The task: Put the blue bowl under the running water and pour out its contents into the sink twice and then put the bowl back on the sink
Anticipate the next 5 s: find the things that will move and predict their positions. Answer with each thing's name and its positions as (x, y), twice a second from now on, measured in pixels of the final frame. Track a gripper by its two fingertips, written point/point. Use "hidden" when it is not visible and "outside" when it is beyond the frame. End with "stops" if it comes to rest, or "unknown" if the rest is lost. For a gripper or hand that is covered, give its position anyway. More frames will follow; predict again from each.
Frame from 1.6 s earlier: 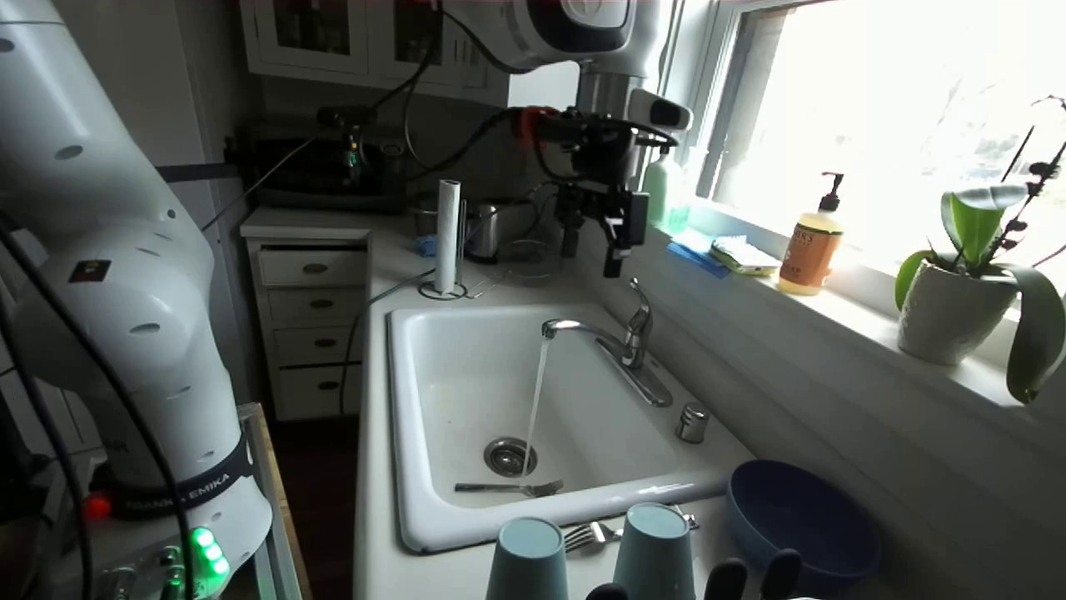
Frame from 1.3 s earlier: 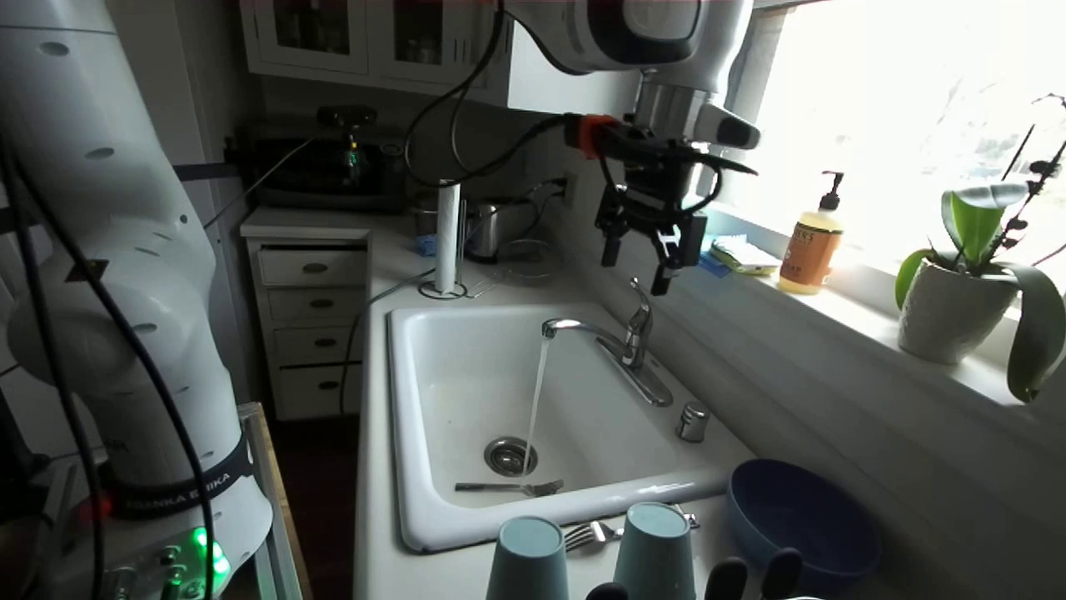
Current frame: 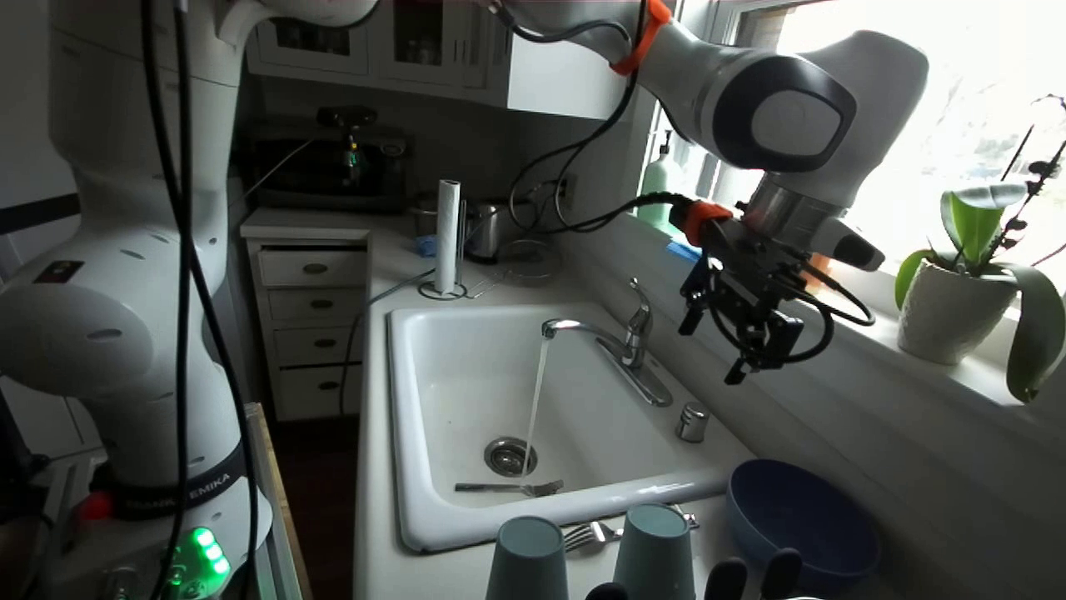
blue bowl: (803, 527) (803, 527) (803, 527) (803, 527) (803, 527) (794, 525) (761, 492) (741, 445) (709, 399) (668, 391) (630, 395)
gripper: (729, 383)/(686, 338) (801, 485)/(749, 426) (852, 548)/(792, 479) (867, 588)/(805, 514) outside/(803, 554) (826, 595)/(815, 582) (811, 564)/(809, 561) (792, 495)/(790, 492) (759, 436)/(757, 434) (707, 435)/(705, 433) (659, 439)/(658, 437)

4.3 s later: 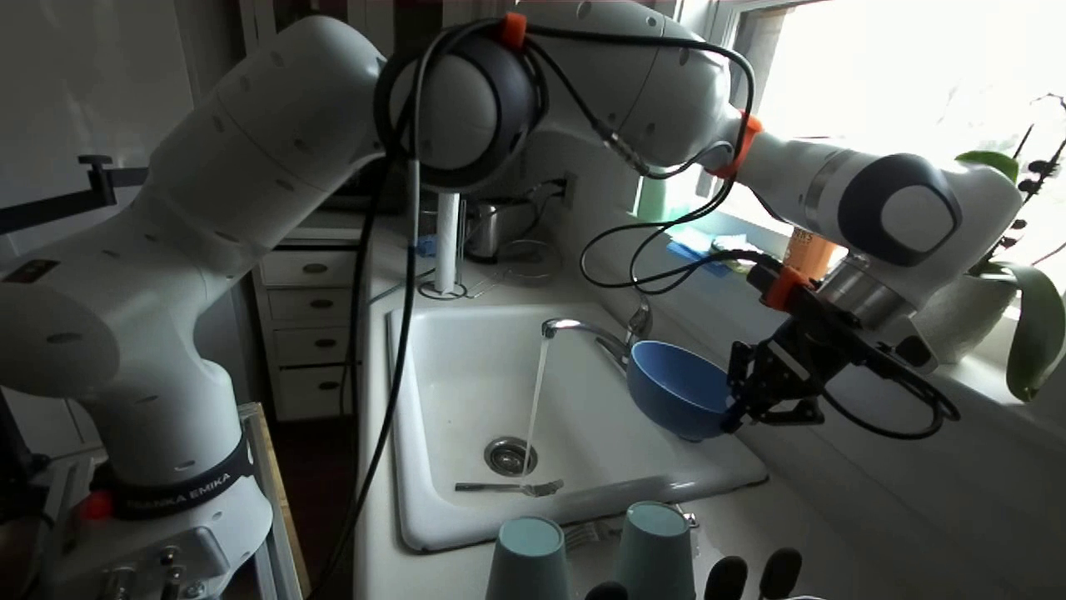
blue bowl: (681, 390) (643, 394) (611, 399) (583, 404) (552, 395) (533, 388) (529, 386) (547, 394) (573, 403) (603, 400) (647, 375)
gripper: (724, 433)/(722, 431) (677, 440)/(675, 437) (651, 436)/(649, 434) (615, 446)/(613, 444) (578, 431)/(577, 429) (570, 421)/(568, 419) (566, 417)/(565, 416) (575, 415)/(574, 414) (627, 416)/(625, 415) (657, 389)/(655, 390) (692, 345)/(690, 346)

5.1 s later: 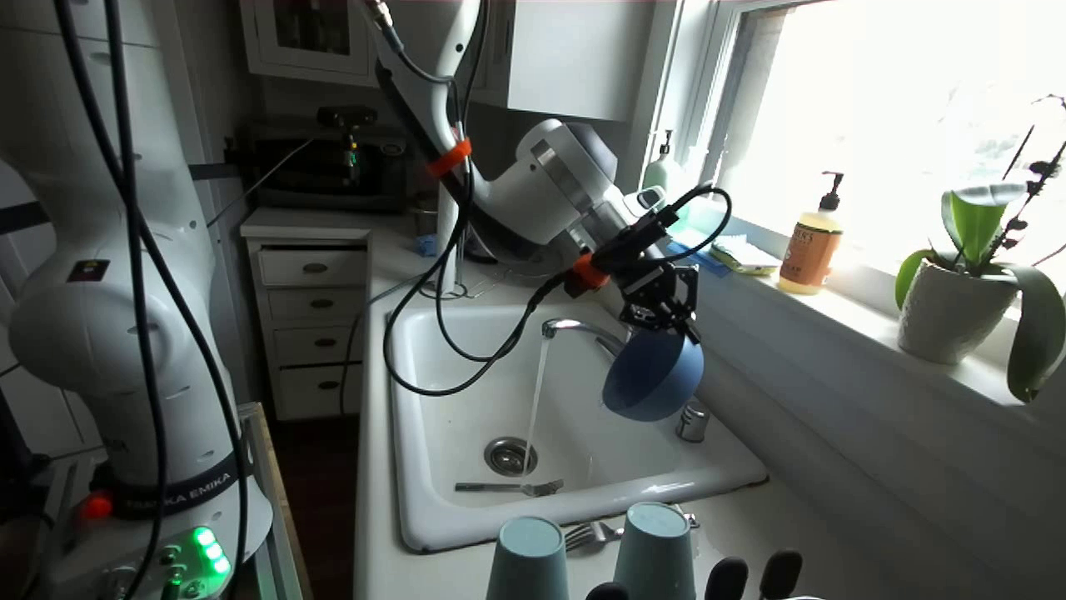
blue bowl: (653, 372) (656, 372) (656, 361) (662, 351) (668, 345) (644, 372) (600, 407) (548, 408) (548, 369) (555, 368) (579, 381)
gripper: (696, 339)/(694, 341) (689, 331)/(687, 333) (683, 318)/(681, 320) (685, 306)/(683, 308) (687, 290)/(686, 292) (676, 334)/(674, 335) (643, 389)/(640, 389) (592, 412)/(590, 412) (588, 372)/(586, 371) (594, 379)/(592, 378) (612, 389)/(610, 388)

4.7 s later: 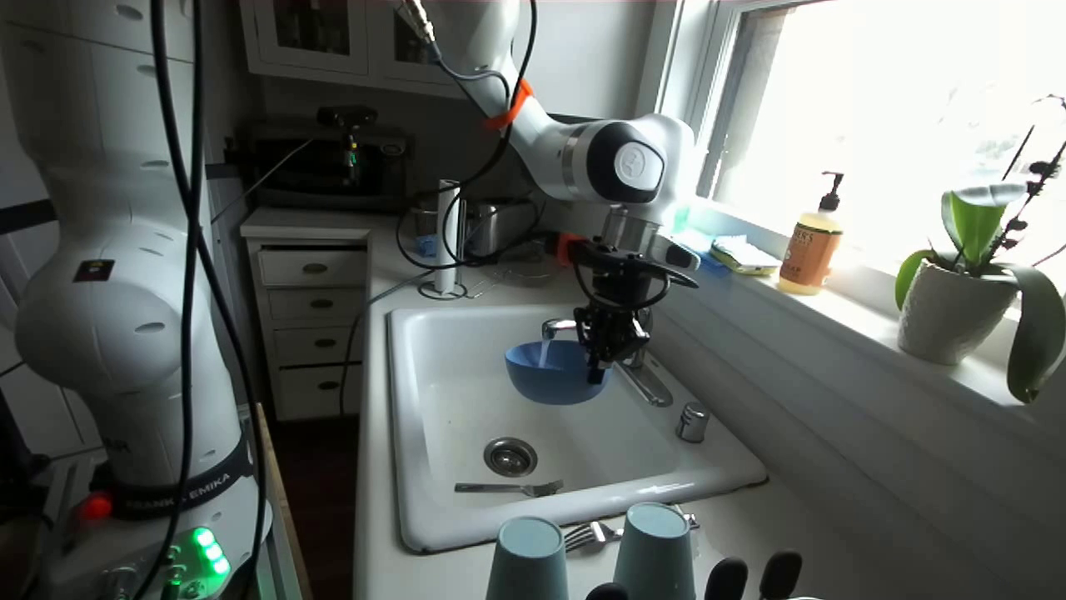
blue bowl: (558, 372) (597, 390) (631, 393) (655, 379) (665, 370) (665, 366) (665, 363) (669, 373) (677, 392) (685, 411) (710, 441)
gripper: (595, 383)/(593, 382) (640, 391)/(637, 390) (681, 369)/(679, 370) (697, 339)/(695, 341) (694, 320)/(693, 322) (692, 301)/(691, 303) (691, 306)/(690, 308) (703, 336)/(701, 338) (730, 393)/(727, 393) (725, 436)/(723, 434) (733, 466)/(731, 464)

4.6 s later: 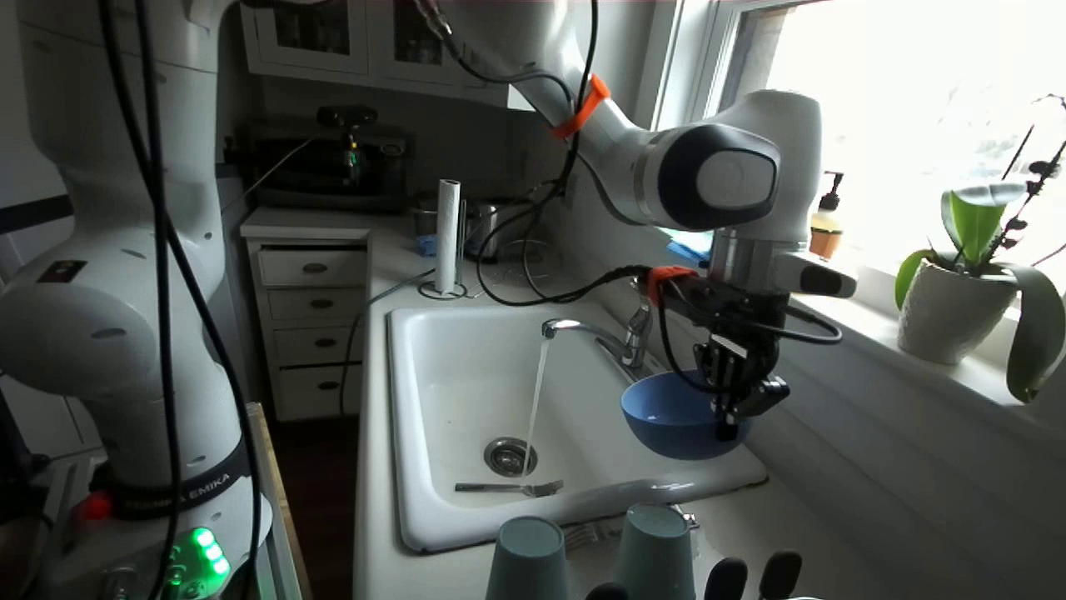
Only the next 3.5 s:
blue bowl: (686, 415) (716, 448) (746, 480) (767, 508) stops
gripper: (725, 439)/(723, 438) (737, 476)/(736, 474) (777, 527)/(776, 524) (789, 556)/(787, 553) (801, 564)/(782, 530) (797, 497)/(758, 448) (715, 431)/(682, 388) (638, 377)/(607, 333)

